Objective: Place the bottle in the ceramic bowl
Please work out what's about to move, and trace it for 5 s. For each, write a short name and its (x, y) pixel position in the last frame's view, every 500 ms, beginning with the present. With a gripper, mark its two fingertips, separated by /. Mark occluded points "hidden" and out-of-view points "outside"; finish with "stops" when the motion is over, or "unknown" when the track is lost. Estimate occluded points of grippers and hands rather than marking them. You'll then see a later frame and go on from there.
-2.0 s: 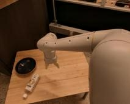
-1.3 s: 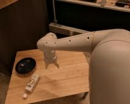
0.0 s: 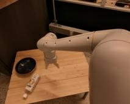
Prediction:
clear plastic bottle with white label: (31, 85) (31, 85) (31, 85) (31, 85) (31, 85) (31, 85) (31, 85) (32, 85) (33, 86) (34, 85) (37, 84)
robot's right gripper: (46, 67)/(58, 66) (44, 68)/(57, 70) (45, 70)/(57, 74) (37, 71)/(49, 74) (31, 74)/(43, 77) (29, 78)/(41, 79) (27, 80)/(39, 81) (27, 82)/(39, 82) (29, 83)/(39, 83) (34, 83)/(36, 83) (38, 82)/(39, 82)

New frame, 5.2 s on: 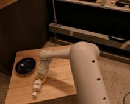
clear plastic bottle with white label: (37, 84) (41, 76) (39, 70) (36, 64) (35, 62) (33, 62) (31, 62) (29, 62) (28, 62) (28, 62) (29, 62)
robot's right gripper: (39, 81)/(40, 81) (44, 73)/(44, 73) (41, 68)/(41, 68) (37, 63)/(38, 63) (38, 60)/(38, 61) (36, 60)/(37, 60) (34, 60)/(35, 60) (31, 60)/(32, 60) (31, 59)/(32, 60) (31, 59)/(32, 60) (29, 59)/(34, 61)

